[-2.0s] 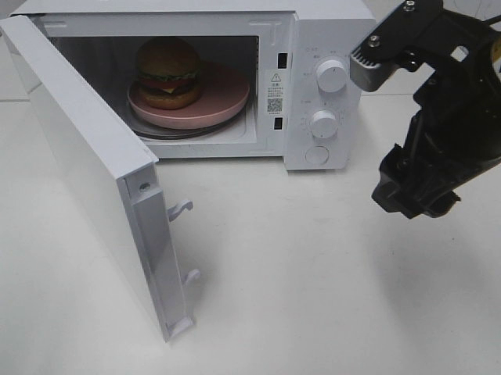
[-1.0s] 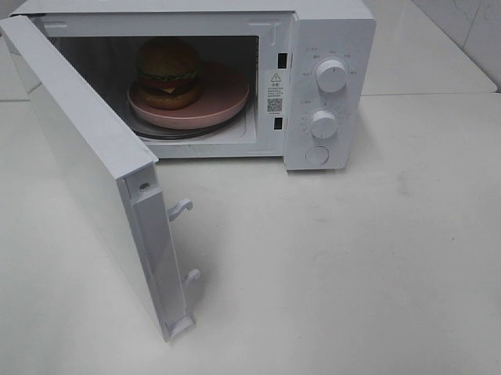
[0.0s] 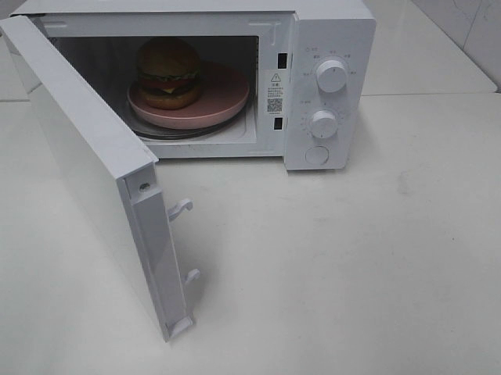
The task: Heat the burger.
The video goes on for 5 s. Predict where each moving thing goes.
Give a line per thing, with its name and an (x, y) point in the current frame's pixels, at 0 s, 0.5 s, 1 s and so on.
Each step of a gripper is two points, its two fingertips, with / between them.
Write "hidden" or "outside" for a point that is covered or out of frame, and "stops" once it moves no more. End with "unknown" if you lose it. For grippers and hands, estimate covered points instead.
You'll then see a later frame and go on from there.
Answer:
white microwave door: (95, 162) (95, 162) (95, 162) (95, 162) (95, 162) (95, 162) (95, 162) (95, 162) (95, 162) (95, 162) (116, 145)
left gripper: outside outside outside outside outside outside outside outside outside (0, 148)/(2, 145) (37, 128)/(60, 125)

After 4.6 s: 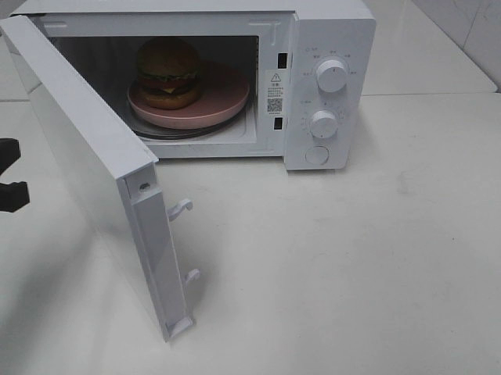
white microwave door: (95, 162) (121, 141) (147, 120) (163, 105) (162, 100) (161, 96) stops
left gripper: (0, 150)/(14, 145) (46, 123)/(72, 120) (92, 96)/(129, 95) (134, 78)/(177, 78) (169, 73)/(210, 73) (204, 68)/(243, 68) (234, 82)/(270, 85) (263, 151)/(297, 149) (230, 201)/(262, 180) (115, 151)/(137, 129) (0, 102)/(12, 78)

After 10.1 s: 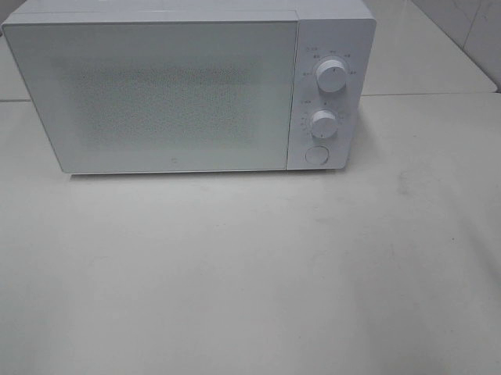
right gripper: outside outside (454, 64)/(494, 73) (400, 73)/(458, 87) (361, 133)/(415, 141) (341, 128)/(390, 133) (322, 123)/(365, 126) (310, 119)/(349, 121) (305, 121)/(343, 122) (303, 120)/(342, 122) (309, 117)/(338, 121)

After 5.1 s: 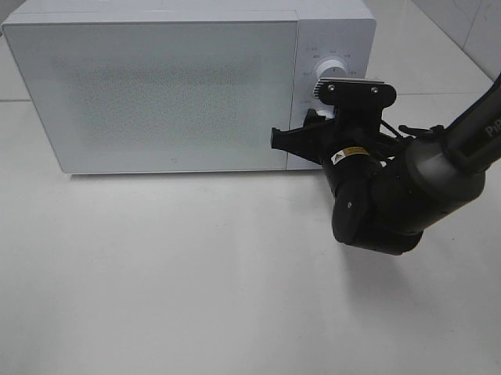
right gripper: (312, 117)/(337, 122) (312, 116)/(336, 125) (318, 112)/(333, 130) (323, 111)/(325, 135) (325, 112)/(323, 136) (328, 113)/(321, 136) (330, 113)/(320, 137) (333, 113)/(323, 142) (337, 116)/(332, 157) (330, 149)/(333, 175) (317, 215)/(321, 193)

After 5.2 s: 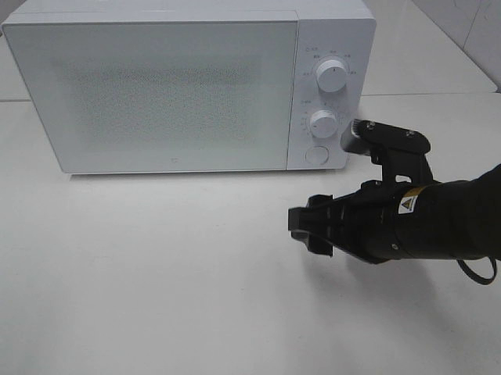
right gripper: (312, 242)/(315, 201) (331, 262)/(368, 306) (431, 250)/(478, 305) outside outside outside outside outside outside outside outside

